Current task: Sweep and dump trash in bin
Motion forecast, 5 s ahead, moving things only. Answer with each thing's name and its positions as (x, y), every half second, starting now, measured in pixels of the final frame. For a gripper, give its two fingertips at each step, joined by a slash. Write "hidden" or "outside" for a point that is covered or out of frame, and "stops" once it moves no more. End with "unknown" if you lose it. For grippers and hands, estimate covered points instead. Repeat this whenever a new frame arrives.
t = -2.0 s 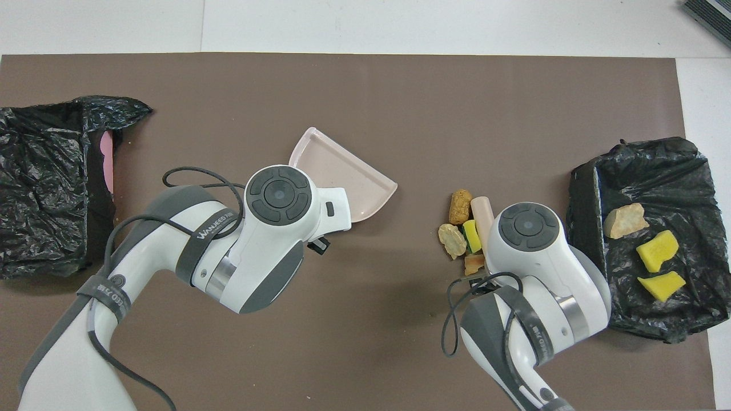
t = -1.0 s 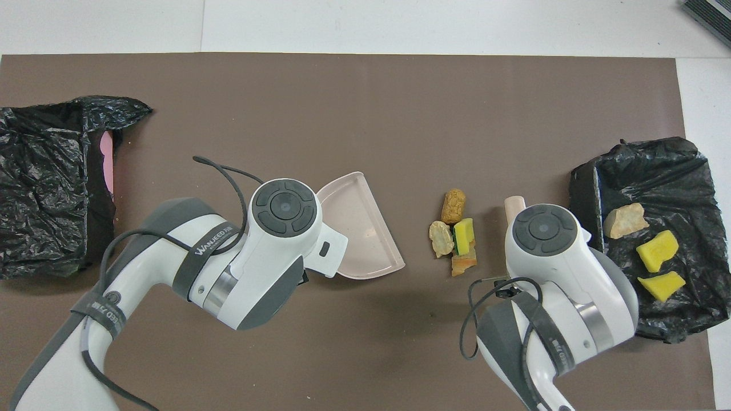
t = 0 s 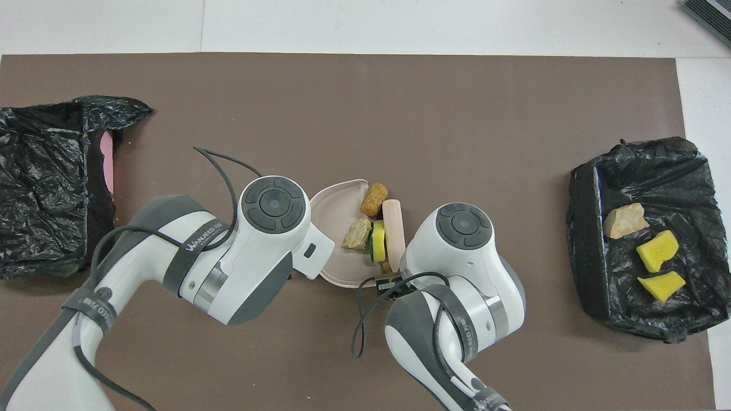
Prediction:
pale pink dustpan: (339, 237) (338, 237) (338, 237) (338, 237) (335, 235) (315, 227) (237, 198) (127, 191) (42, 191) (9, 193) hidden
beige hand brush: (401, 267) (418, 269) (431, 244) (415, 247) (401, 266) (424, 278) (391, 318) (372, 340) stops
brown oval nugget: (373, 200) (372, 202) (372, 202) (356, 211) (339, 219) (324, 212) (248, 182) (138, 176) (36, 177) hidden hidden
yellow sponge piece: (378, 241) (370, 253) (369, 253) (364, 257) (360, 260) (342, 255) (262, 231) (151, 227) (50, 230) hidden hidden
pale cream scrap: (358, 234) (356, 234) (356, 234) (354, 237) (351, 240) (333, 234) (258, 208) (152, 201) (51, 202) hidden hidden
tan angular scrap: (386, 264) (380, 270) (379, 271) (375, 272) (371, 271) (356, 267) (282, 243) (178, 237) (80, 238) (20, 228) hidden
robot's left gripper: (278, 256)/(275, 241) (276, 252)/(274, 237) (276, 252)/(274, 237) (276, 250)/(275, 235) (276, 245)/(275, 230) (255, 233)/(255, 218) (167, 202)/(167, 185) (48, 211)/(47, 193) outside outside outside
robot's right gripper: (407, 294)/(396, 296) (426, 299)/(414, 302) (474, 260)/(463, 266) (424, 270)/(414, 275) (408, 291)/(397, 294) (441, 307)/(428, 309) (398, 357)/(385, 358) (377, 373)/(365, 373) (375, 378)/(360, 378) (385, 339)/(340, 340) (443, 262)/(396, 255)

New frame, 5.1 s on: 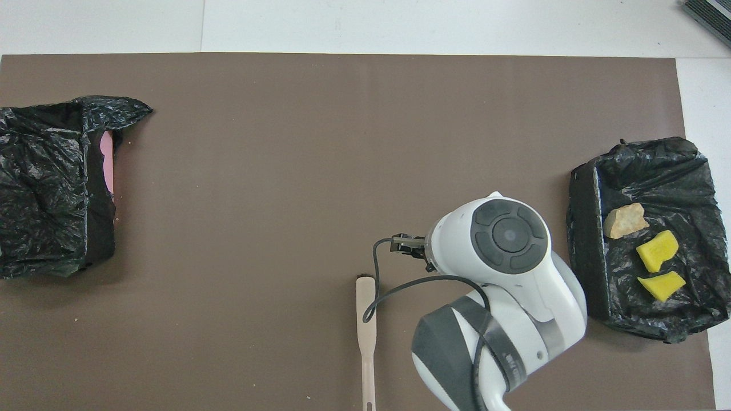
pale pink dustpan: hidden (2, 217) hidden hidden hidden (52, 157) (157, 147) (246, 143) (304, 145) (332, 154) (351, 151)
tan angular scrap: hidden (3, 228) (19, 198) (19, 202) (13, 208) (11, 209) hidden hidden (11, 209) stops
robot's left gripper: outside outside outside outside outside outside (100, 198)/(85, 186) (231, 199)/(214, 194) (300, 202)/(285, 199) (333, 203)/(318, 201) (358, 194)/(341, 193)
robot's right gripper: (454, 256)/(407, 247) (535, 212)/(485, 197) (640, 197)/(583, 185) outside/(686, 190) outside/(691, 199) outside/(694, 204) outside/(697, 198) stops

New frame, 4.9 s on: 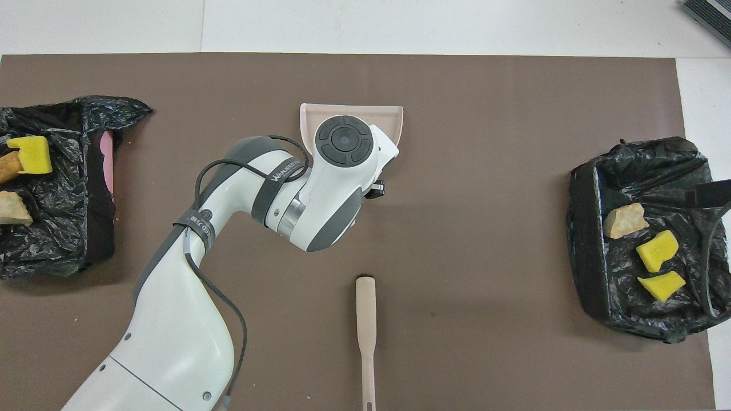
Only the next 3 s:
robot's left gripper: (356, 194)/(341, 194) (349, 188)/(302, 188) (229, 179)/(169, 176) (106, 207)/(33, 199) (66, 222)/outside (51, 209)/outside (50, 209)/outside

